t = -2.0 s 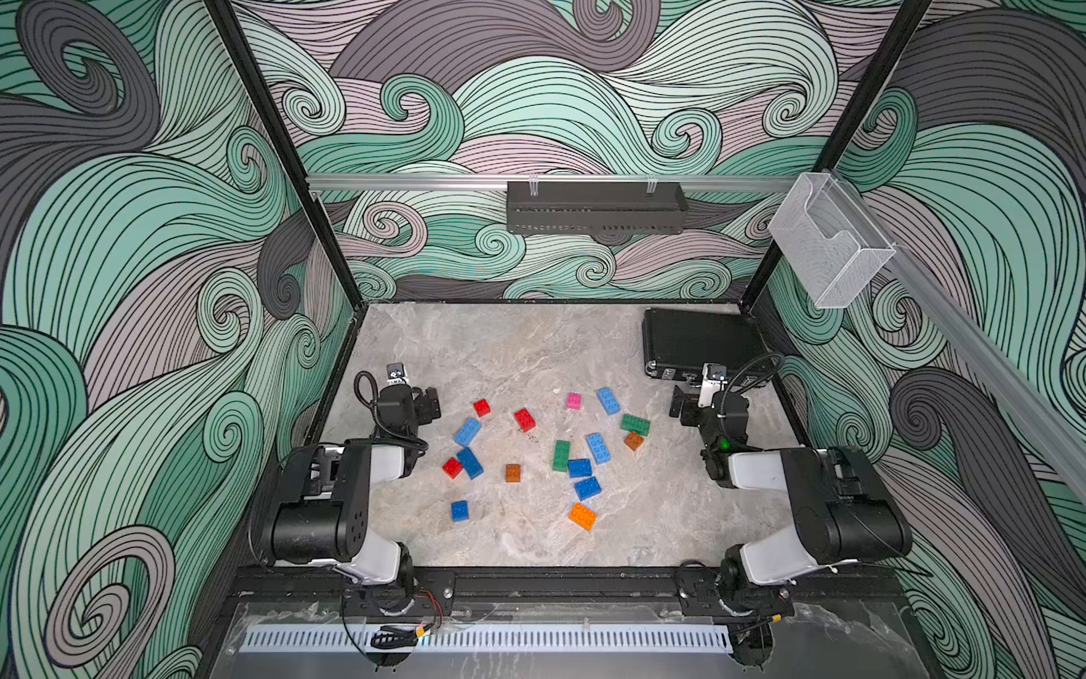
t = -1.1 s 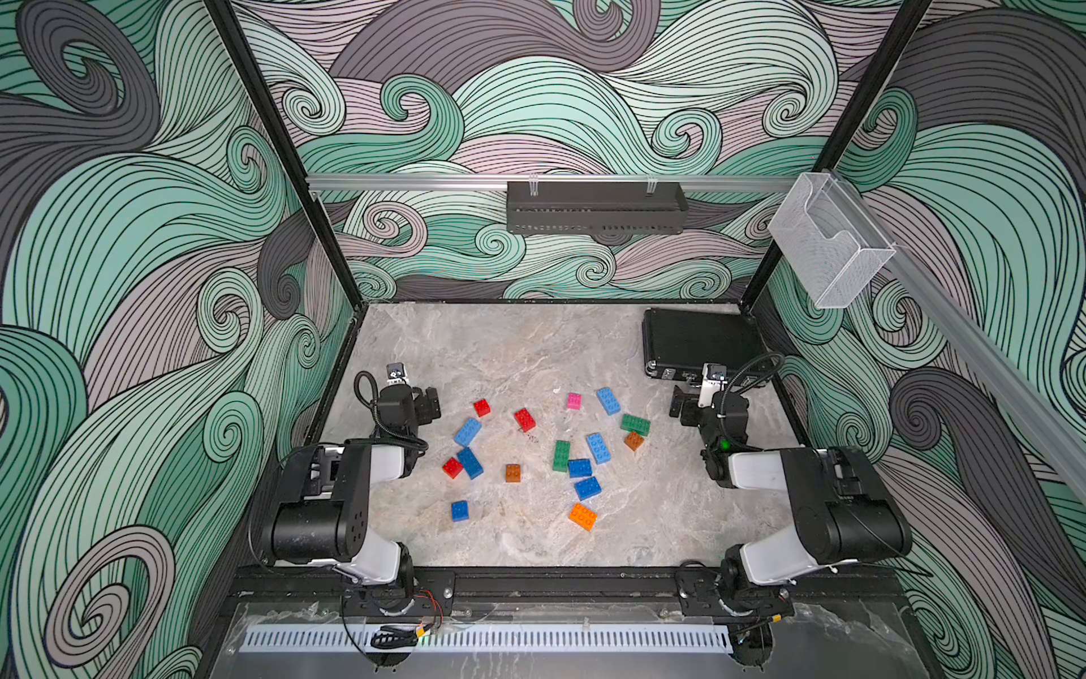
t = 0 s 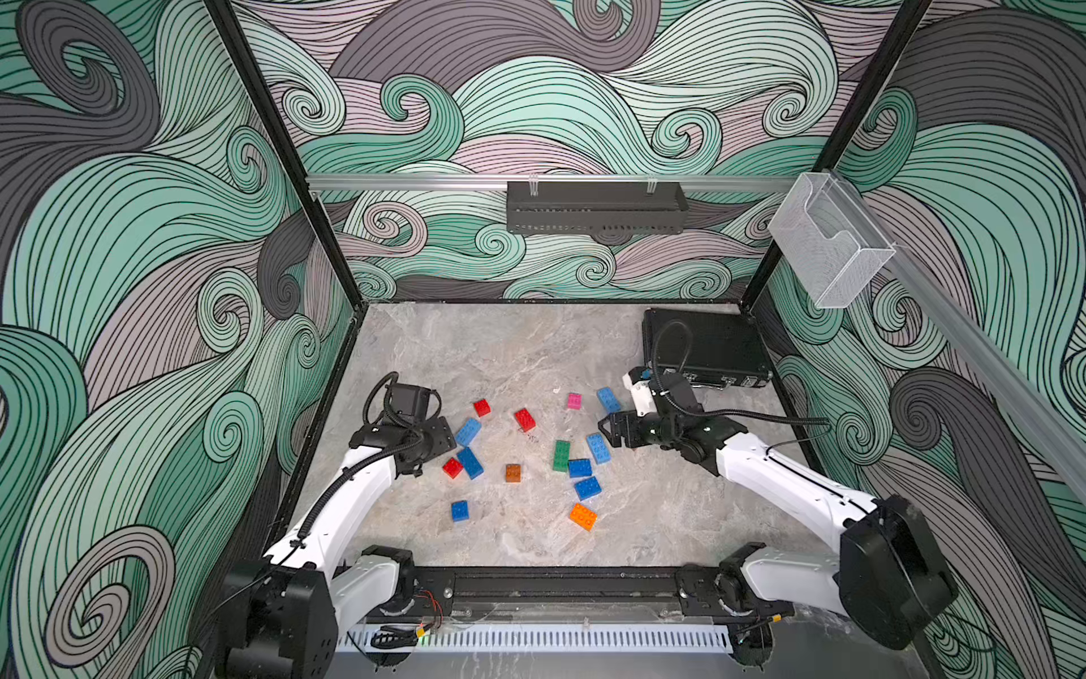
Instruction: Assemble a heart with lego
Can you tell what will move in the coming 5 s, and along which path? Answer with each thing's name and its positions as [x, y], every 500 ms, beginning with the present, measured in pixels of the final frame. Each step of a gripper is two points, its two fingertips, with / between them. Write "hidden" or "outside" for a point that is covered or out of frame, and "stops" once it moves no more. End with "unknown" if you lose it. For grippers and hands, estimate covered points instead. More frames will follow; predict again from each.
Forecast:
small red square brick: [451, 467] hidden hidden hidden [451, 479] [452, 480] [453, 480] [456, 472] hidden [522, 483] [517, 482]
robot's left gripper: [420, 453]/[450, 437] [435, 476]/[461, 467] [437, 481]/[464, 473] [441, 463]/[460, 459] [437, 477]/[461, 471] [440, 484]/[462, 478] [446, 482]/[462, 477] [451, 473]/[468, 470] [499, 471]/[516, 472] [519, 489]/[536, 494] [507, 463]/[522, 466]
robot's right gripper: [599, 426]/[630, 421] [576, 460]/[605, 450] [573, 460]/[603, 450] [573, 458]/[604, 447] [573, 458]/[604, 447] [573, 459]/[604, 448] [573, 460]/[604, 450] [574, 460]/[605, 449] [589, 454]/[622, 442] [606, 458]/[641, 448] [607, 459]/[642, 449]

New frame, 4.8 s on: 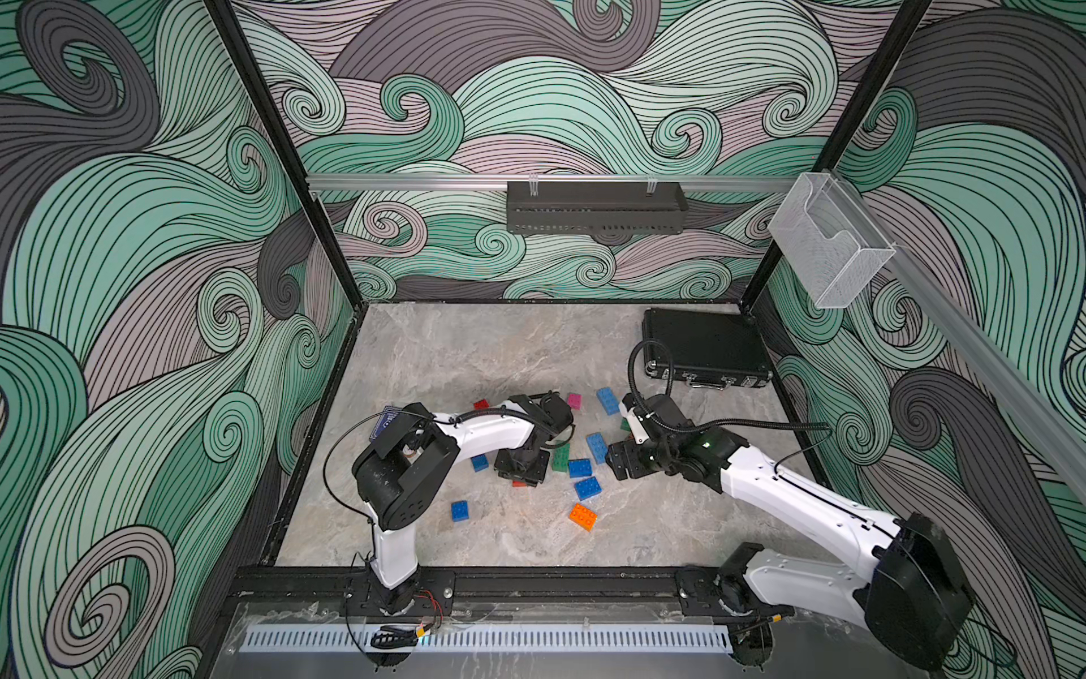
long green brick: [560, 455] [560, 455] [560, 455] [560, 455] [560, 455] [560, 457] [560, 459] [560, 460] hidden hidden [522, 476]
robot's left gripper: [510, 476]/[526, 480] [506, 470]/[522, 474] [509, 480]/[525, 484] [502, 468]/[530, 473] [469, 462]/[499, 457] [466, 468]/[495, 460] [463, 470]/[491, 461] [462, 471]/[490, 461] [460, 473]/[488, 462] [451, 473]/[477, 457] [442, 477]/[465, 457]
robot's right gripper: [607, 459]/[642, 448] [608, 460]/[642, 450] [607, 462]/[641, 451] [591, 456]/[624, 444] [559, 451]/[589, 439] [549, 456]/[574, 446] [545, 461]/[562, 453] [550, 465]/[563, 458] [550, 467]/[561, 461] [527, 467]/[533, 456] [521, 481]/[521, 467]

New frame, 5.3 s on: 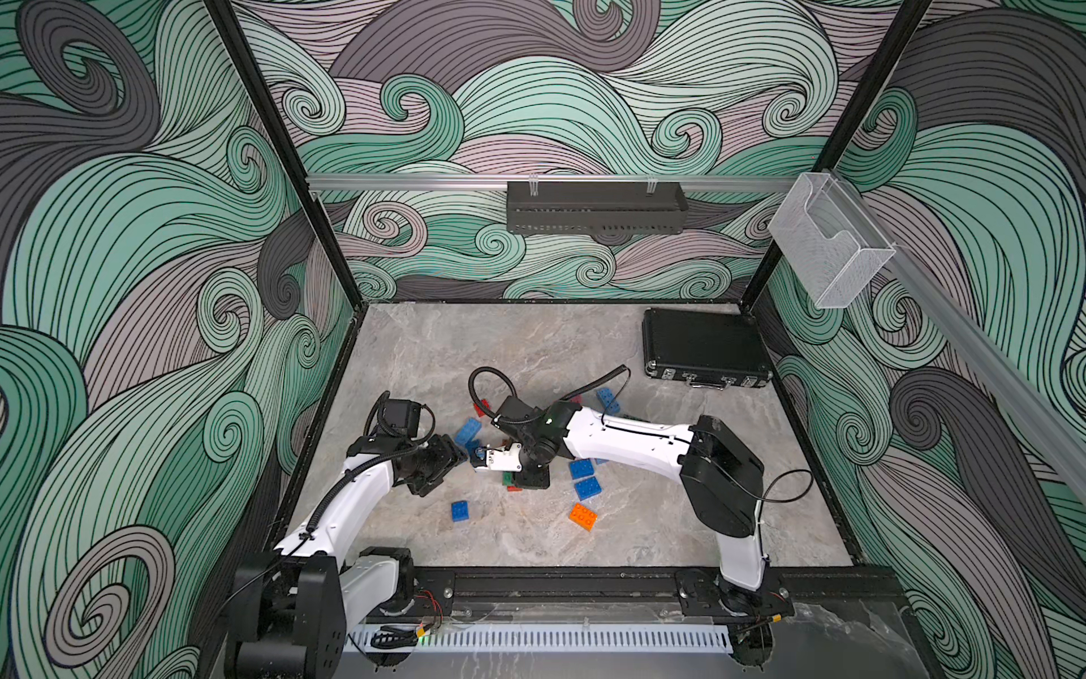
robot's left gripper: [444, 478]/[465, 457] [443, 478]/[464, 456] [442, 479]/[463, 457] [441, 479]/[462, 457] [438, 477]/[458, 455] [438, 477]/[457, 454] [440, 476]/[459, 454] [446, 476]/[464, 454] [456, 473]/[474, 451] [479, 485]/[499, 467] [486, 485]/[507, 467]
robot's right gripper: [518, 484]/[518, 470] [515, 487]/[515, 474] [517, 485]/[517, 471] [516, 486]/[515, 472] [516, 486]/[516, 472] [517, 485]/[517, 472] [526, 480]/[527, 466] [533, 487]/[535, 468] [538, 479]/[542, 454] [569, 476]/[579, 454] [571, 476]/[581, 454]

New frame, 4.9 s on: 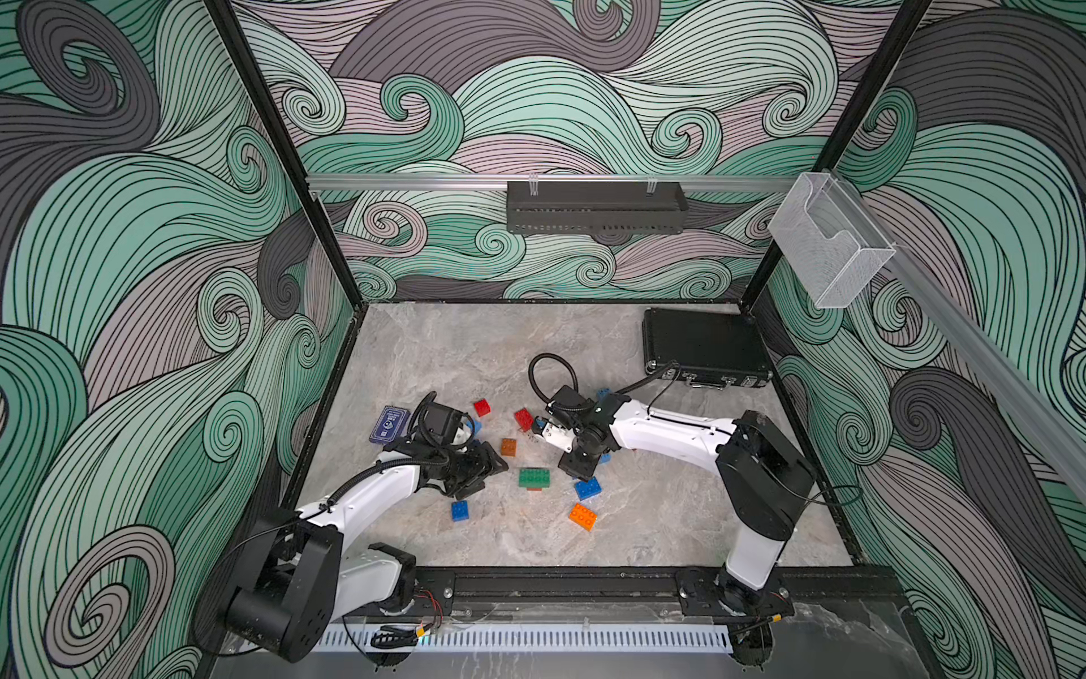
robot's left gripper: [486, 485]/[507, 467] [488, 485]/[509, 467] [490, 484]/[511, 467] [492, 483]/[513, 466] [496, 483]/[518, 467] [506, 480]/[526, 467] [518, 480]/[531, 471] [515, 484]/[529, 474] [515, 489]/[522, 484] [517, 484]/[526, 478] [518, 479]/[529, 471]
robot's right gripper: [570, 474]/[580, 452] [574, 480]/[584, 460] [577, 473]/[584, 461] [578, 474]/[587, 459] [579, 473]/[587, 461] [571, 471]/[577, 459] [550, 475]/[553, 461] [547, 479]/[549, 465] [545, 479]/[547, 465] [545, 481]/[547, 468] [554, 490]/[557, 477]

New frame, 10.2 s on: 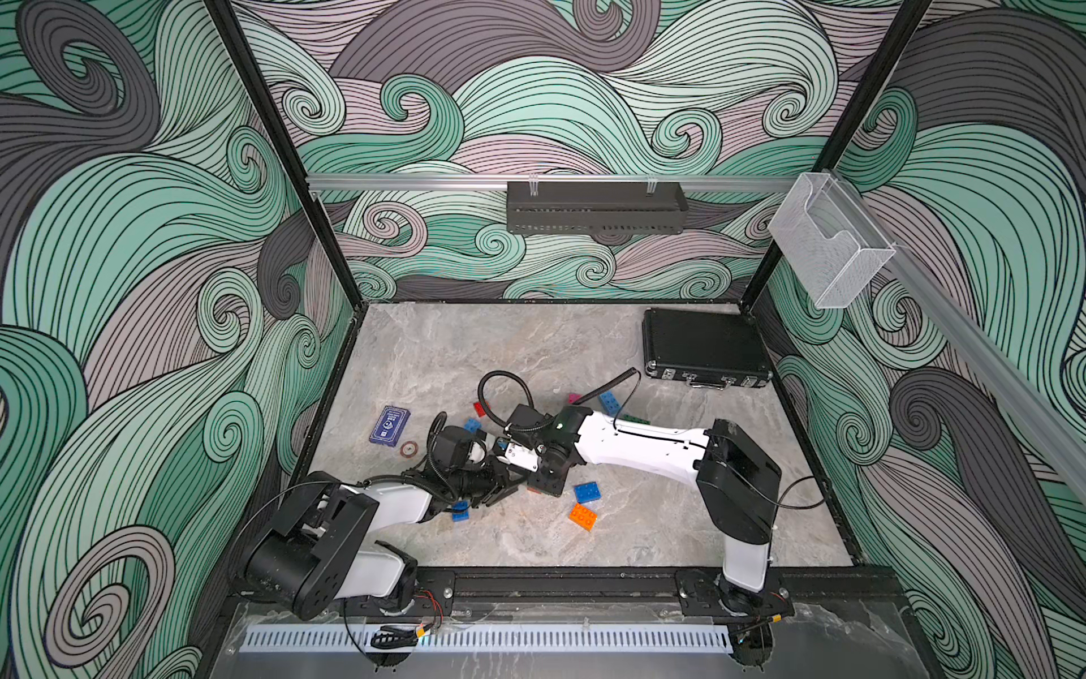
robot's right gripper: [543, 486]/[547, 473] [544, 484]/[548, 471] [545, 476]/[547, 462] [545, 479]/[547, 462] [545, 485]/[548, 451] [576, 485]/[590, 456] [580, 491]/[597, 468] [580, 496]/[597, 477] [591, 483]/[613, 471] [586, 488]/[610, 473] [591, 498]/[612, 486]

